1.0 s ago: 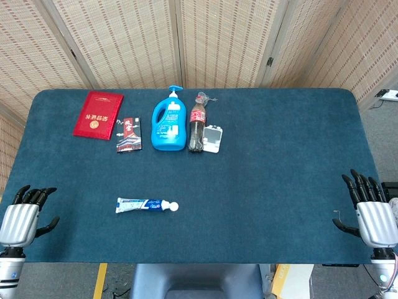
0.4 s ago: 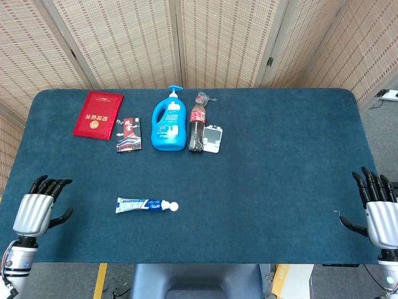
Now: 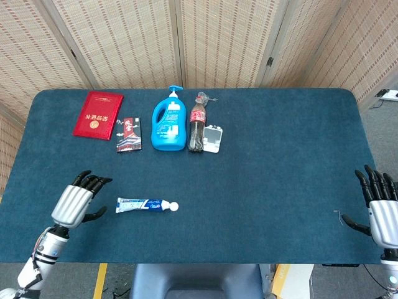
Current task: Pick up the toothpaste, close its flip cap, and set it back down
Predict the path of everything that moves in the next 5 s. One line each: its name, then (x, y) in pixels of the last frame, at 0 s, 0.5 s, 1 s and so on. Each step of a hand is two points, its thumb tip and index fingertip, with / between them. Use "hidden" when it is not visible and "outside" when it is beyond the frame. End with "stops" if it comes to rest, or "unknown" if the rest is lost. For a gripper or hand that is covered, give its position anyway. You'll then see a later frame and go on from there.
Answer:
blue and white toothpaste tube: (146, 205) (146, 205) (146, 205) (146, 205) (146, 204) (148, 192) (171, 192) (183, 192) (185, 192) (184, 192) (178, 192)
left robot hand: (106, 207)/(112, 180) (131, 213)/(141, 184) (136, 215)/(144, 194) (139, 211)/(146, 196) (139, 210)/(144, 196) (139, 199)/(142, 186) (160, 198)/(165, 185) (171, 198)/(177, 184) (173, 199)/(179, 185) (172, 198)/(178, 185) (169, 197)/(174, 184)
right robot hand: (343, 216)/(356, 171) (345, 216)/(359, 172) (345, 216)/(359, 171) (346, 216)/(361, 171) (345, 217)/(359, 173) (331, 216)/(340, 171) (281, 205)/(276, 160) (242, 200)/(228, 158) (226, 200)/(210, 160) (219, 197)/(199, 158) (212, 198)/(194, 157)

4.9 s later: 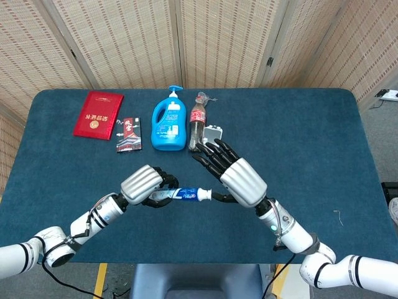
blue and white toothpaste tube: (181, 194) (168, 182) (173, 185) (177, 183) (180, 183) (178, 181) (175, 181) (173, 181) (173, 180) (169, 186) (164, 189)
left robot hand: (171, 199)/(177, 186) (160, 189)/(163, 176) (165, 192)/(168, 179) (169, 191)/(172, 178) (172, 191)/(177, 178) (171, 189)/(174, 176) (171, 189)/(173, 176) (169, 188)/(172, 174) (168, 187)/(171, 174) (160, 192)/(165, 181) (157, 194)/(163, 183)
right robot hand: (212, 195)/(193, 156) (210, 212)/(200, 161) (205, 208)/(192, 158) (190, 204)/(175, 158) (183, 198)/(170, 153) (185, 198)/(171, 152) (178, 197)/(166, 151) (175, 199)/(165, 153) (178, 201)/(166, 154) (209, 195)/(198, 144) (230, 189)/(223, 138)

